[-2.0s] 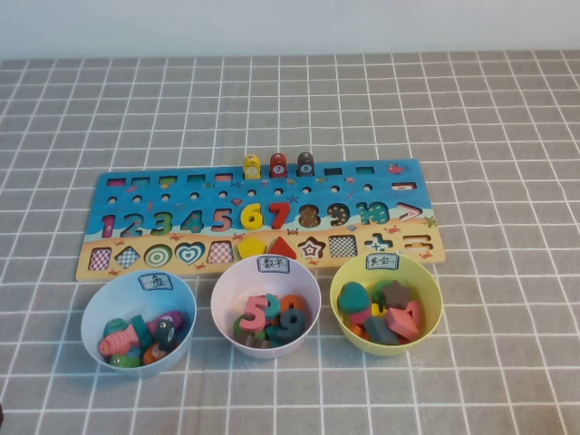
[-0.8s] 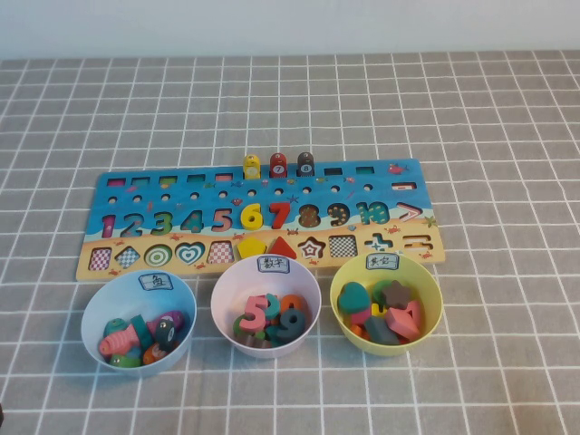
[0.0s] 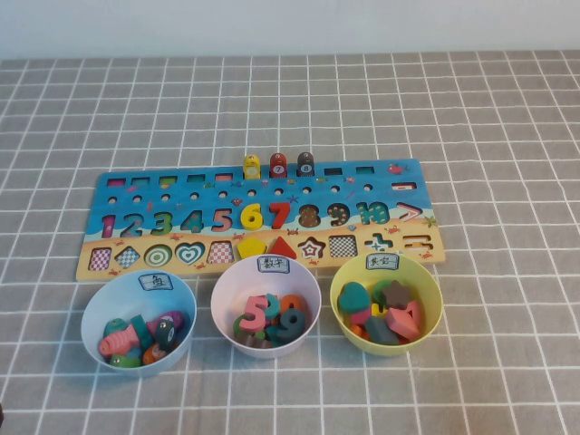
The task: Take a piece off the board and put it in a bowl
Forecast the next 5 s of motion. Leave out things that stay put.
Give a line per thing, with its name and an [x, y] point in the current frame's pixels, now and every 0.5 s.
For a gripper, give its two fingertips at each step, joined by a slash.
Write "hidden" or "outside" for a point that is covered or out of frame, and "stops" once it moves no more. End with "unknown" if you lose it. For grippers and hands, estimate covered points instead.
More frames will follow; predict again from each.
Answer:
robot's right gripper: outside outside [412, 227]/[412, 227] [315, 178]/[334, 176] [294, 160]/[323, 159] [292, 151]/[320, 150] [291, 159]/[319, 158] [290, 154]/[318, 153] [291, 154]/[318, 152] [292, 160]/[319, 158] [294, 159]/[315, 157]

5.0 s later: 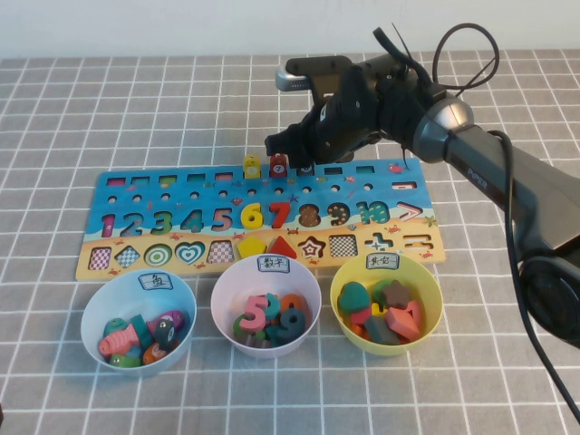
robot's right gripper: [294, 159]/[315, 157] [297, 159]/[309, 158] [297, 159]/[310, 158] [299, 162]/[312, 161] [300, 162]/[312, 161] [303, 161]/[312, 160] [306, 155]/[313, 154] [293, 154]/[315, 152] [296, 159]/[317, 156] stops

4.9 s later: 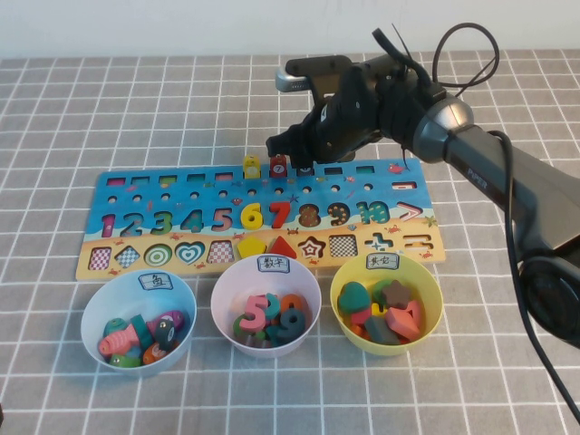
robot's right gripper: [296, 159]/[317, 157] [292, 165]/[319, 162] [290, 163]/[317, 160] [291, 172]/[318, 169] [291, 172]/[318, 169] [290, 167]/[317, 164] [289, 157]/[317, 154] [293, 157]/[315, 154] [302, 159]/[315, 157] stops

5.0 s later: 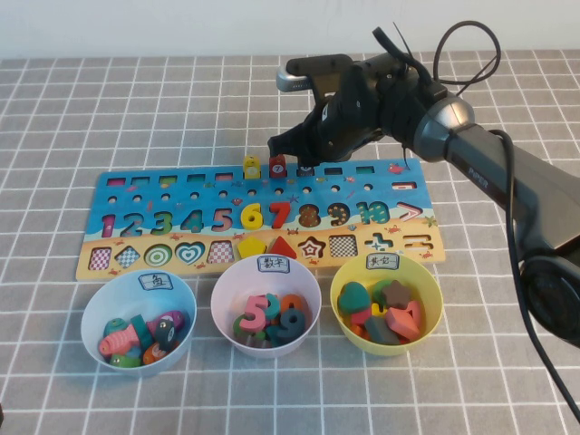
robot's right gripper: [303, 159]/[313, 158] [305, 160]/[314, 159] [305, 151]/[314, 150] [299, 163]/[320, 160] [298, 163]/[320, 160] [291, 164]/[319, 160] [291, 165]/[319, 161] [292, 165]/[313, 162] [294, 165]/[312, 162] [297, 165]/[311, 163] [299, 157]/[313, 155]

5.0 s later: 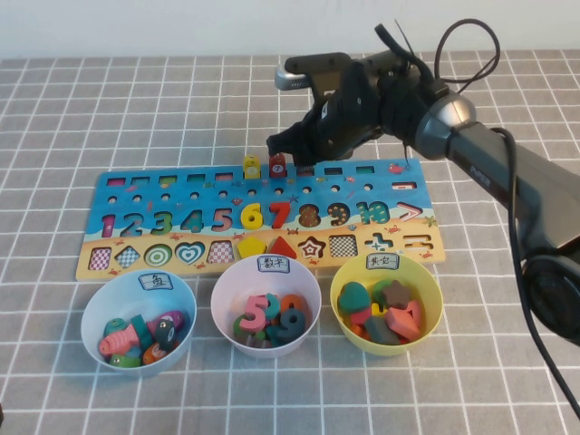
dark brown number 8 fish piece: [306, 158] [306, 148] hidden hidden hidden hidden hidden hidden hidden hidden [172, 313]
robot's right gripper: [299, 157]/[313, 155] [302, 145]/[316, 143] [304, 143]/[320, 140] [295, 193]/[312, 187] [191, 268]/[209, 257] [152, 304]/[168, 292] [153, 312]/[171, 302] [135, 298]/[154, 291] [145, 319]/[164, 310] [135, 323]/[173, 306] [164, 288]/[169, 286]

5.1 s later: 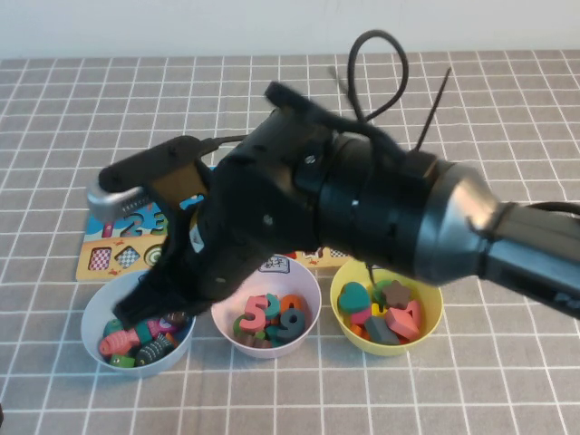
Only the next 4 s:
robot's right gripper: [179, 297]/[181, 296] [278, 334]/[278, 334] [413, 349]/[413, 349] [553, 310]/[553, 310] outside outside outside outside outside

